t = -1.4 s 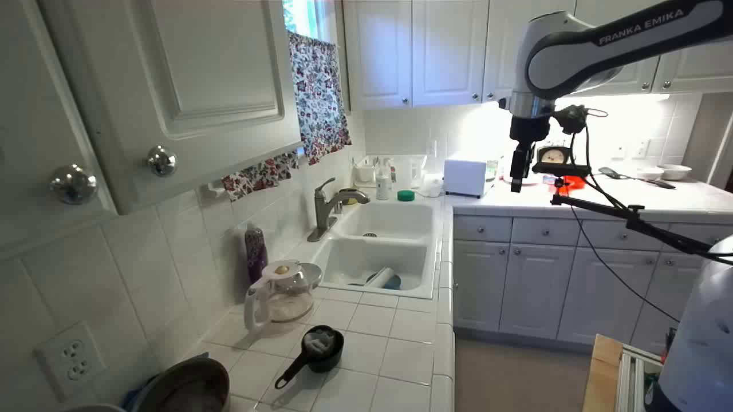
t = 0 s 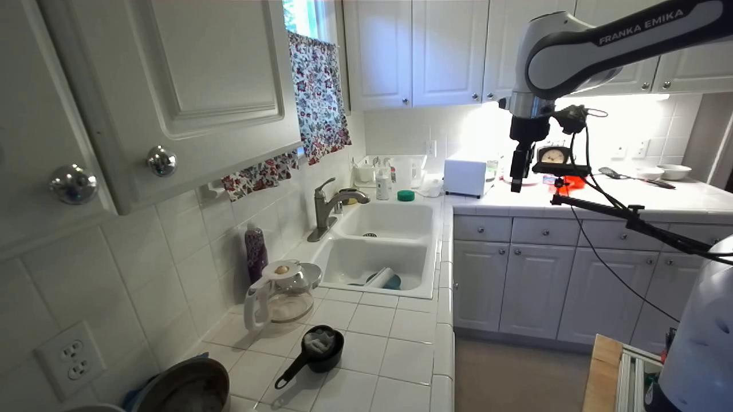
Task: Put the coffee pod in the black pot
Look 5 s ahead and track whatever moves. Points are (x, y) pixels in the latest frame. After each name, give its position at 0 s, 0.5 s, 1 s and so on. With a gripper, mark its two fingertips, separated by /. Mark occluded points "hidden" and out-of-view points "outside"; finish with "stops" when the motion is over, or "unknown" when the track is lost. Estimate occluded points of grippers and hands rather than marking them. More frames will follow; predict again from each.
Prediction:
gripper: (523, 178)/(516, 191) (523, 178)/(515, 191) (484, 193)/(488, 209) (442, 221)/(459, 239) (433, 237)/(455, 255) (411, 248)/(437, 266) (337, 310)/(371, 327) (295, 345)/(333, 356) (291, 348)/(330, 359) (254, 382)/(296, 389) outside

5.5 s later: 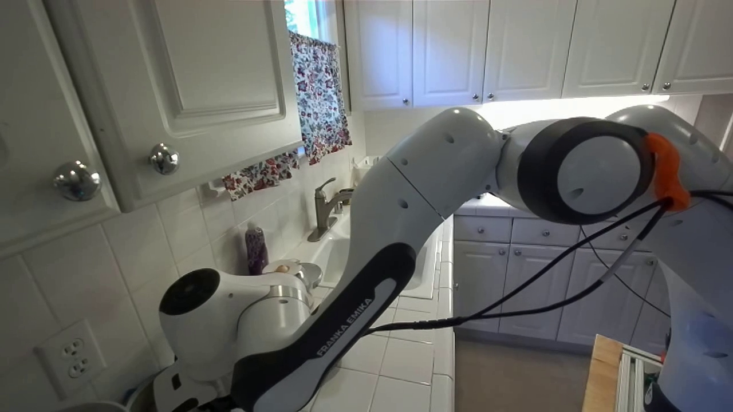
gripper: outside outside outside outside outside (229, 407)/(279, 400) (231, 408)/(279, 400) outside/(265, 406) outside outside outside

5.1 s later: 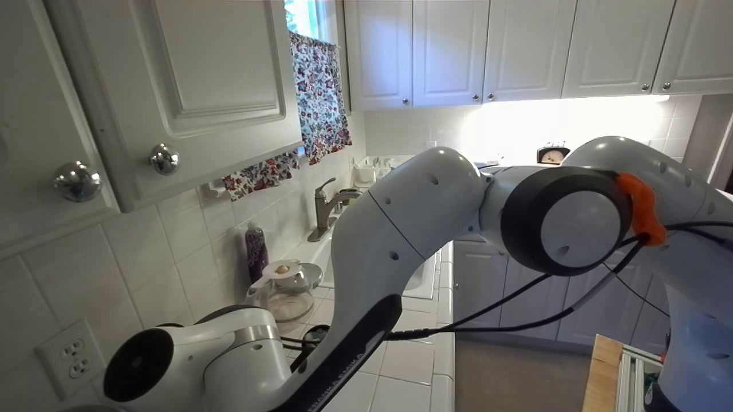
gripper: outside outside outside outside outside (271, 398)/outside (292, 395)/outside (296, 384)/(311, 408) (311, 351)/(316, 376) (319, 300)/(316, 322) (332, 300)/(325, 322)

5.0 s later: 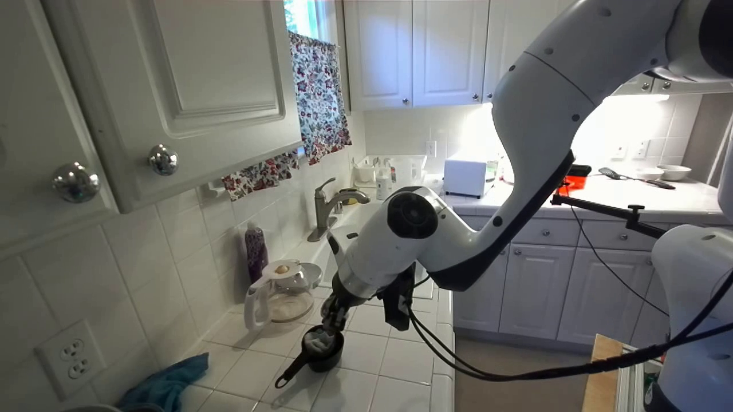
gripper: (332, 300)/(325, 322) (328, 294)/(322, 315) (323, 298)/(316, 319) (320, 312)/(313, 334) (317, 323)/(311, 345) (312, 325)/(307, 348) (312, 326)/(307, 348) (315, 318)/(305, 357) (309, 311)/(297, 351) (378, 328)/(372, 369) (418, 329)/(407, 362)

